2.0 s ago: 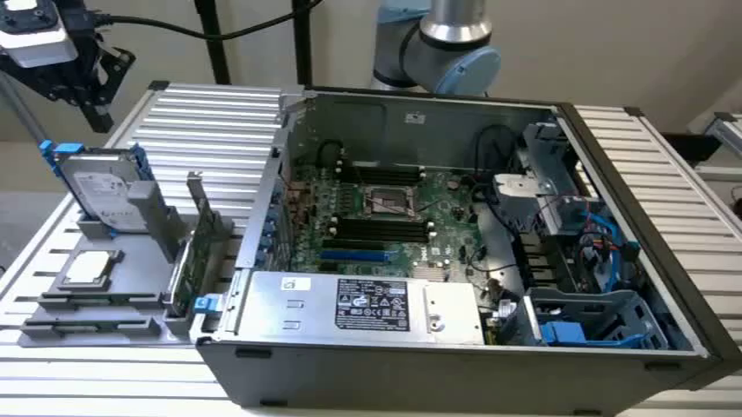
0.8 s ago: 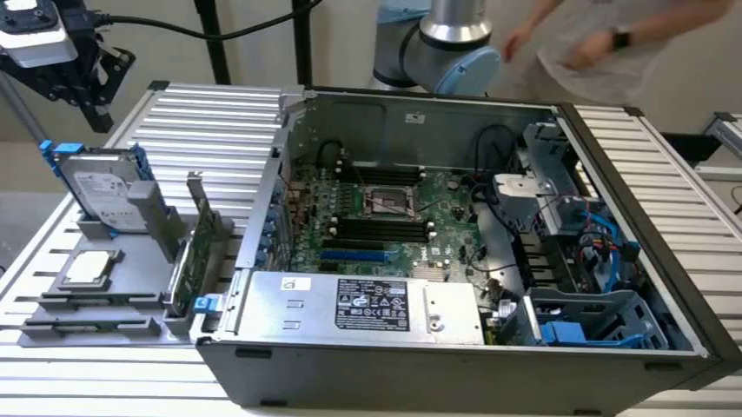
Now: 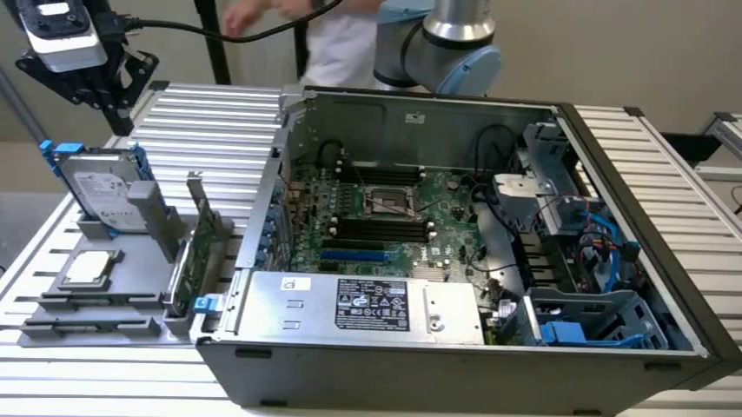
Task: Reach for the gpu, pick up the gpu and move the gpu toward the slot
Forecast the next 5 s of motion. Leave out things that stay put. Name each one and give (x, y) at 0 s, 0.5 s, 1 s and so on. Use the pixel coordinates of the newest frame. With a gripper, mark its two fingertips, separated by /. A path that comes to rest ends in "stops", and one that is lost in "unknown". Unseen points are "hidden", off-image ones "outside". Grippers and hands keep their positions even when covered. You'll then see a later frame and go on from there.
black robot gripper: (119, 134)/(129, 132) (135, 141)/(144, 140) (143, 151)/(153, 150) (147, 163)/(156, 162) (150, 176)/(158, 175) (155, 184)/(163, 182) (159, 189)/(167, 188) (159, 189)/(167, 188) (159, 189)/(167, 188) (150, 187)/(174, 187) (139, 185)/(184, 186)

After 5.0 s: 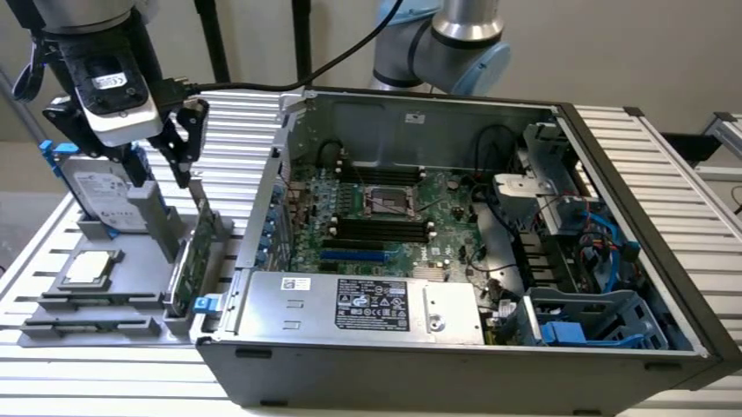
black robot gripper: (139, 185)/(184, 186) (138, 191)/(184, 192) (138, 198)/(184, 199) (137, 206)/(182, 208) (140, 213)/(183, 214) (143, 219)/(186, 220) (146, 224)/(189, 224) (149, 230)/(192, 229) (153, 235)/(195, 234) (157, 240)/(199, 238) (159, 246)/(201, 243)

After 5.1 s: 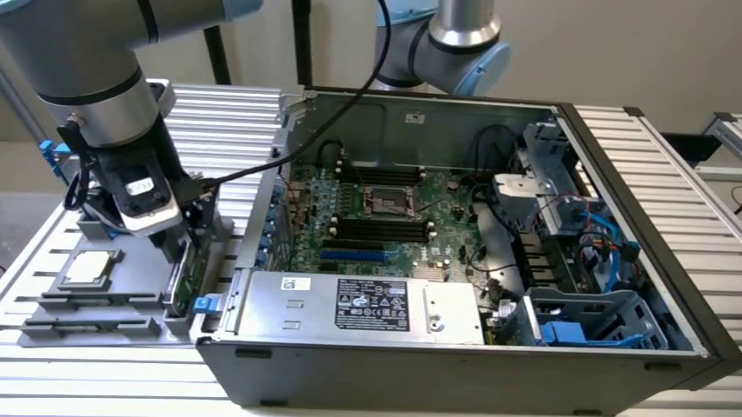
black robot gripper: (160, 247)/(202, 244) (162, 251)/(203, 249) (163, 255)/(204, 252) (165, 258)/(205, 255) (167, 259)/(204, 256) (169, 260)/(202, 256) (171, 260)/(200, 257) stops

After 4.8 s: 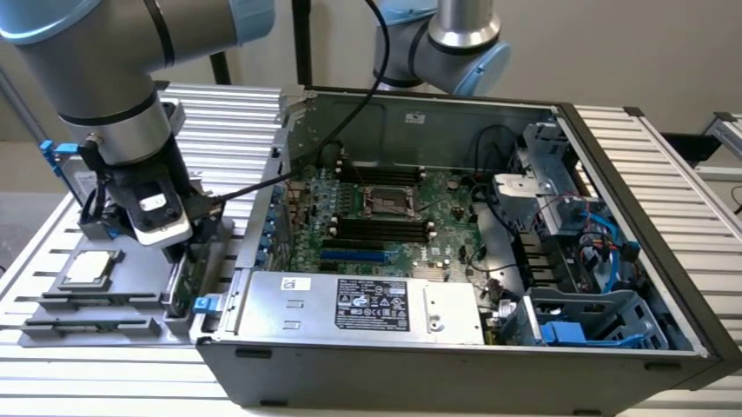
green graphics card: (191, 256) (189, 257) (187, 255) (184, 249) (180, 241) (179, 233) (179, 224) (186, 214) (198, 202) (212, 189) (230, 178)
black robot gripper: (175, 261)/(198, 257) (175, 260)/(195, 257) (172, 257)/(192, 254) (169, 248)/(189, 247) (164, 238)/(185, 237) (165, 226)/(185, 225) (168, 213)/(186, 213) (175, 200)/(195, 200) (187, 184)/(206, 184) (200, 168)/(220, 168) (219, 155)/(239, 156)

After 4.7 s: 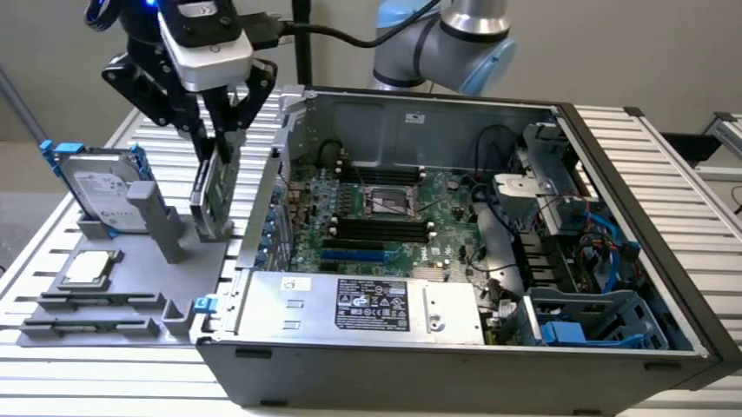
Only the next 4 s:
green graphics card: (218, 184) (238, 173) (259, 167) (283, 167) (307, 166) (333, 166) (357, 163) (380, 162) (402, 161)
black robot gripper: (206, 162)/(226, 162) (227, 151)/(248, 151) (250, 144)/(271, 145) (274, 144)/(295, 145) (299, 144)/(320, 145) (323, 145)/(344, 146) (347, 145)/(368, 146) (369, 144)/(390, 146) (392, 144)/(412, 145)

